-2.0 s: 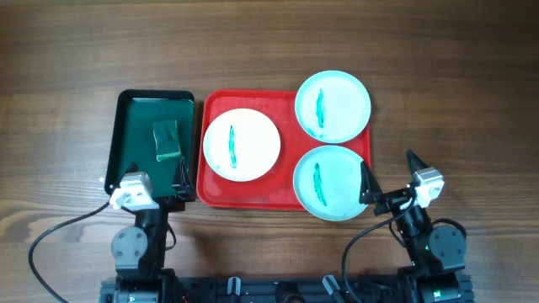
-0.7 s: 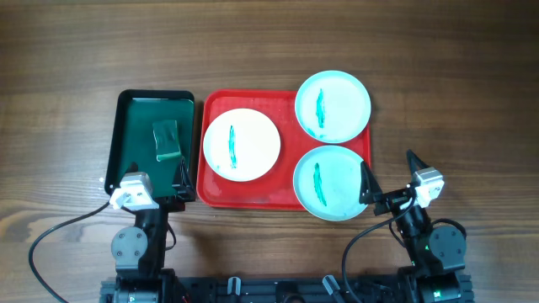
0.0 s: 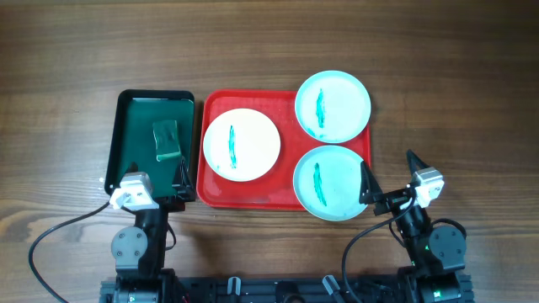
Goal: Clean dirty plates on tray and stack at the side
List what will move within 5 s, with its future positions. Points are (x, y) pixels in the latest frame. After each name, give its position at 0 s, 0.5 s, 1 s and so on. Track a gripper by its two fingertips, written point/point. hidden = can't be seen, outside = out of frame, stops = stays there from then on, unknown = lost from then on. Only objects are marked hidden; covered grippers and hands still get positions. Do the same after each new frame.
robot's left gripper: (135, 162)/(179, 157) (135, 162)/(179, 157) (135, 163)/(179, 157) (135, 160)/(179, 156) (121, 145)/(170, 138) (151, 138)/(192, 128) (131, 144)/(168, 125) (131, 142)/(164, 122) (135, 141)/(161, 126) (157, 147)/(172, 141) (162, 136)/(171, 134)
robot's right gripper: (364, 162)/(406, 151) (364, 162)/(406, 151) (367, 160)/(411, 151) (373, 155)/(419, 146) (377, 105)/(428, 94) (319, 93)/(352, 87) (290, 105)/(313, 103) (278, 134)/(286, 134) (276, 142)/(276, 142) stops

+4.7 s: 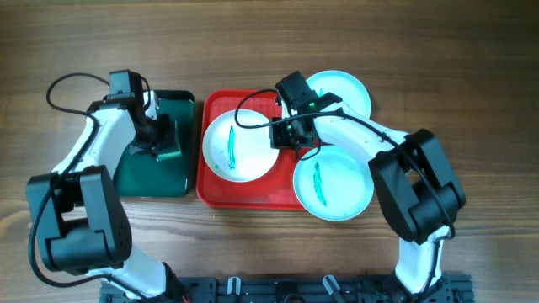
green sponge: (167, 140) (166, 140) (175, 141) (197, 141) (220, 141) (235, 146) (243, 158) (248, 141) (242, 132) (230, 141) (225, 146)
robot's left gripper: (159, 143)/(174, 138) (164, 138)/(171, 137) (168, 139)/(168, 139) (186, 112)/(186, 112) (221, 131)/(221, 131) (252, 146)/(252, 146) (223, 150)/(223, 150) (258, 145)/(258, 145) (222, 138)/(222, 138) (257, 132)/(257, 132) (223, 158)/(223, 158)

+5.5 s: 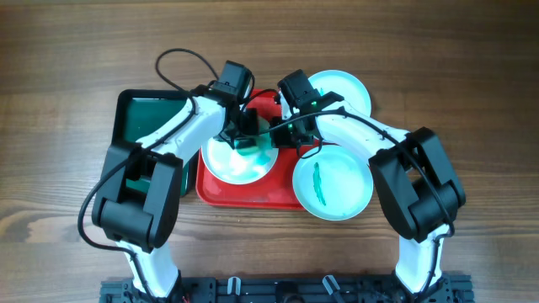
green sponge: (247, 138) (194, 88) (192, 90) (192, 91) (192, 93) (193, 94) (194, 97) (199, 104) (220, 120) (243, 131) (231, 131)
white plate: (240, 149) (245, 147) (258, 123) (263, 102) (254, 122) (243, 148) (244, 142) (247, 131) (250, 125) (253, 121) (249, 127)
robot's left gripper: (246, 132)/(246, 132) (189, 77)/(189, 77) (188, 81)/(188, 81) (188, 81)/(188, 81) (187, 85)/(187, 85) (187, 85)/(187, 85) (187, 85)/(187, 85) (195, 94)/(195, 94) (223, 116)/(224, 116) (251, 128)/(251, 128) (219, 119)/(219, 119)
robot's right gripper: (274, 142)/(275, 142) (282, 142)/(282, 142) (291, 116)/(292, 116) (294, 108)/(294, 108) (292, 117)/(292, 117) (269, 141)/(284, 139) (262, 126)/(275, 117) (286, 123)/(286, 123) (287, 120)/(288, 121) (287, 120)/(287, 120) (283, 123)/(283, 123)

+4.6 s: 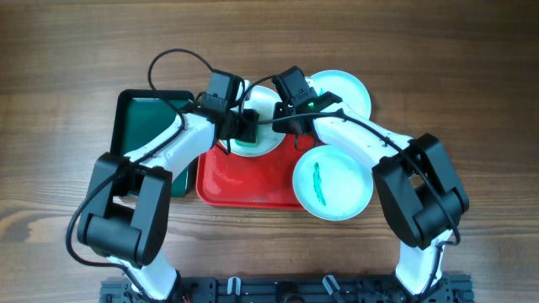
green sponge: (248, 131) (227, 130) (208, 112) (194, 100) (189, 102) (186, 104) (186, 106) (186, 106) (188, 107) (191, 107) (194, 108)
white plate: (253, 121) (248, 128) (246, 135) (250, 131) (265, 106) (264, 104) (294, 106) (404, 119) (427, 128) (425, 134) (423, 140)
robot's left gripper: (251, 125)/(251, 125) (222, 125)/(222, 125) (200, 79)/(200, 79) (191, 89)/(191, 89) (182, 93)/(182, 93) (182, 94)/(182, 94) (182, 97)/(182, 97) (183, 97)/(183, 97) (183, 99)/(183, 99) (189, 99)/(189, 99) (191, 98)/(191, 98)
robot's right gripper: (287, 120)/(287, 120) (282, 127)/(283, 127) (279, 143)/(284, 144) (297, 131)/(297, 131) (305, 100)/(305, 99) (296, 105)/(297, 105) (325, 106)/(325, 106) (461, 133)/(461, 133) (446, 166)/(453, 174) (380, 149)/(394, 155) (359, 175)/(370, 177)

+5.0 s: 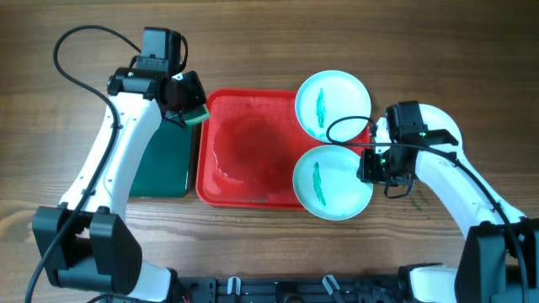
green sponge: (194, 108) (194, 108) (194, 108) (194, 108) (194, 108) (200, 113) (217, 126) (234, 139) (233, 138) (239, 146) (252, 153)
light teal plate: (334, 183) (332, 181) (329, 179) (326, 179) (289, 161) (257, 145) (254, 145) (251, 146) stops
robot's left gripper: (191, 98)/(191, 98) (191, 98)/(191, 98) (191, 98)/(191, 98) (191, 98)/(191, 98) (191, 98)/(191, 98) (191, 98)/(191, 98) (204, 109)/(204, 109) (234, 132)/(234, 132) (256, 140)/(256, 140) (228, 141)/(228, 141) (264, 141)/(264, 141)
robot's right gripper: (359, 175)/(370, 177) (363, 172)/(373, 174) (363, 183)/(370, 185) (362, 189)/(362, 189) (313, 155)/(313, 155) (282, 146)/(296, 149) (287, 142)/(288, 142) stops

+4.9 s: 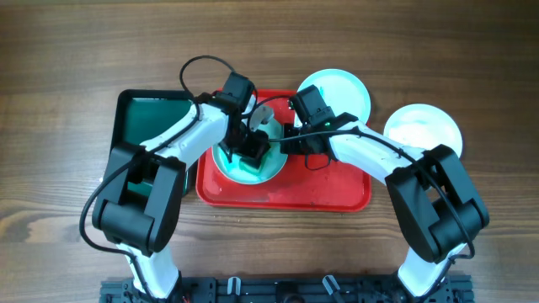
green sponge: (254, 154) (241, 150) (245, 151) (256, 145) (242, 145) (230, 130) (217, 103) (213, 100) stops
light teal plate: (250, 148) (249, 151) (248, 152) (248, 148) (247, 151) (247, 152) (246, 149) (262, 137) (280, 118) (295, 95) (294, 105)
robot's left gripper: (261, 152)/(261, 152) (241, 125)/(241, 125) (252, 169)/(252, 169) (263, 129)/(263, 129) (232, 145)/(232, 145) (265, 135)/(265, 135) (215, 96)/(215, 96) (211, 94)/(211, 94) stops
robot's right gripper: (285, 143)/(285, 143) (285, 142)/(285, 142) (283, 144)/(284, 144) (286, 140)/(286, 141) (282, 144)/(283, 144) (283, 143)/(283, 143) (282, 143)/(283, 143) (281, 154)/(281, 154) (326, 120)/(327, 120) (329, 91)/(329, 91) (324, 100)/(324, 100)

